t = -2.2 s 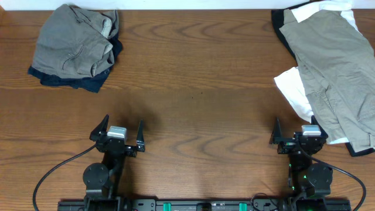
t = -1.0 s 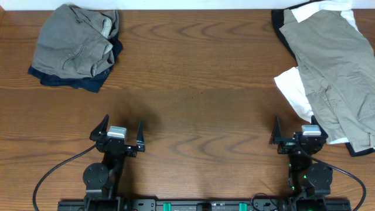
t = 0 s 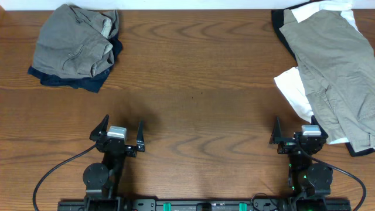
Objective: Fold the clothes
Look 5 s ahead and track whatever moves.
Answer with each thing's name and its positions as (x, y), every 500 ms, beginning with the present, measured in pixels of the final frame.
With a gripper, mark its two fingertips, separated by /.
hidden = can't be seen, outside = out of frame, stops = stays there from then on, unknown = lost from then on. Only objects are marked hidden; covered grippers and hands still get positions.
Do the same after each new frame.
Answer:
khaki green shorts: (335, 73) (335, 73) (335, 73) (335, 73) (334, 73) (334, 73) (316, 74) (295, 76) (273, 77) (240, 80) (228, 82)
robot's left gripper: (111, 115)/(142, 121) (113, 116)/(143, 121) (113, 98)/(143, 102) (119, 85)/(147, 85) (122, 85)/(148, 84) (122, 84)/(149, 84) (122, 82)/(149, 82) (119, 77)/(147, 77) (113, 79)/(142, 78) (91, 87)/(120, 81) (87, 86)/(117, 79)
robot's right gripper: (277, 117)/(311, 116) (273, 117)/(306, 116) (278, 96)/(312, 95) (291, 68)/(322, 72) (309, 78)/(334, 80) (320, 86)/(341, 87) (332, 88)/(332, 88) (323, 56)/(323, 56) (222, 45)/(222, 45) (164, 77)/(164, 77) (150, 84)/(161, 77)

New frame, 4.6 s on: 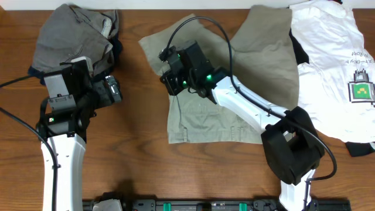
khaki green shorts: (233, 81) (227, 82) (224, 83) (224, 83) (224, 83) (225, 80) (228, 80) stops
robot's left gripper: (90, 88)/(119, 81) (86, 86)/(116, 79) (103, 84)/(131, 81) (120, 62)/(147, 66) (129, 65)/(154, 71) (129, 64)/(154, 70) (128, 51)/(153, 58) (137, 36)/(159, 42) (137, 41)/(156, 45) (138, 46)/(155, 49) (140, 49)/(155, 52)
robot's right gripper: (161, 80)/(161, 80) (147, 90)/(166, 78) (213, 75)/(240, 70) (243, 91)/(268, 94) (244, 103)/(267, 107) (257, 79)/(279, 85) (268, 69)/(292, 74) (253, 65)/(279, 67) (247, 67)/(274, 68) stops

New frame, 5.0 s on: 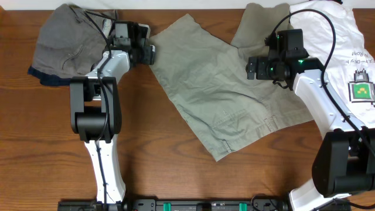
khaki green shorts: (230, 81) (229, 81) (220, 93) (203, 100) (190, 105) (191, 104) (192, 102) (207, 95) (210, 93) stops
robot's left gripper: (140, 49)/(155, 52) (145, 56)/(146, 56) (118, 83)/(118, 83) (94, 107)/(95, 107) (88, 109)/(90, 108) (83, 106)/(105, 99) (85, 96)/(112, 88) (107, 73)/(133, 69) (128, 36)/(152, 34) (148, 30)/(170, 32) (156, 29)/(178, 31)
robot's right gripper: (247, 68)/(273, 69) (247, 70)/(272, 71) (247, 76)/(272, 79) (255, 91)/(281, 95) (268, 97)/(268, 97) (263, 99)/(263, 99) (269, 74)/(269, 74) (271, 48)/(271, 48) (273, 45)/(290, 49) (255, 46)/(271, 47) (255, 46)/(267, 47)

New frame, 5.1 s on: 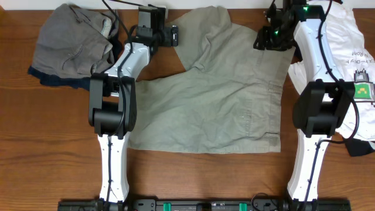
khaki green shorts: (210, 93) (210, 93) (210, 93) (208, 91) (195, 90) stops
robot's left gripper: (156, 28)/(178, 31) (159, 32)/(179, 35) (172, 34)/(177, 35) (159, 41)/(160, 41) (130, 56)/(145, 54) (113, 64)/(135, 61) (93, 82)/(122, 74) (107, 132)/(132, 120) (120, 157)/(128, 143) (121, 165)/(123, 148) (120, 163)/(122, 143)
robot's right gripper: (255, 46)/(266, 47) (256, 46)/(265, 47) (256, 46)/(265, 47) (252, 47)/(261, 47) (250, 48)/(258, 49) (255, 48)/(268, 49) (264, 65)/(292, 68) (258, 112)/(280, 117) (263, 136)/(275, 152) (269, 132)/(280, 153) (263, 129)/(274, 150)

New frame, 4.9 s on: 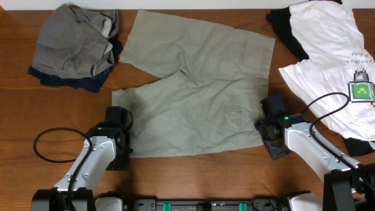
khaki green shorts: (194, 89) (193, 90) (193, 90) (193, 89) (201, 91) (204, 93) (201, 93) (201, 88) (200, 83) (202, 80) (203, 79)
robot's left gripper: (120, 163)/(122, 144) (120, 165)/(122, 145) (121, 156)/(121, 155) (121, 152)/(121, 151) (112, 129)/(113, 128) (99, 126)/(100, 125) (105, 88)/(106, 88) (121, 56)/(121, 56) (128, 42)/(128, 41) (132, 46)/(132, 45) (120, 44)/(140, 30)
robot's right gripper: (263, 130)/(274, 151) (261, 127)/(274, 149) (265, 135)/(265, 135) (262, 134)/(262, 134) (279, 135)/(279, 135) (289, 149)/(289, 149) (286, 120)/(286, 120) (282, 91)/(282, 91) (281, 79)/(281, 79) (279, 76)/(279, 76) (275, 62)/(295, 79)

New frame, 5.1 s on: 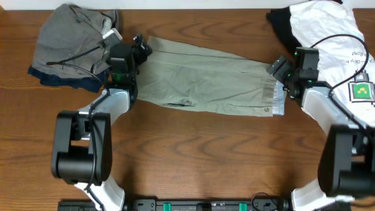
khaki green shorts: (203, 79) (203, 79) (203, 79) (203, 81) (201, 90) (198, 98) (196, 102) stops
robot's left gripper: (120, 50)/(141, 36) (129, 63)/(154, 58) (131, 81)/(156, 78) (147, 82)/(152, 83) (148, 89)/(150, 90) (144, 114)/(146, 114) (142, 119)/(145, 119) (145, 101)/(147, 101) (143, 87)/(145, 87) (141, 56)/(145, 55) (111, 90)/(130, 85)
robot's right gripper: (274, 63)/(294, 79) (252, 75)/(278, 82) (235, 93)/(255, 95) (248, 93)/(248, 93) (247, 102)/(247, 102) (245, 118)/(245, 118) (244, 120)/(244, 120) (243, 118)/(243, 118) (244, 117)/(244, 117) (244, 117)/(244, 117) (233, 112)/(247, 115)

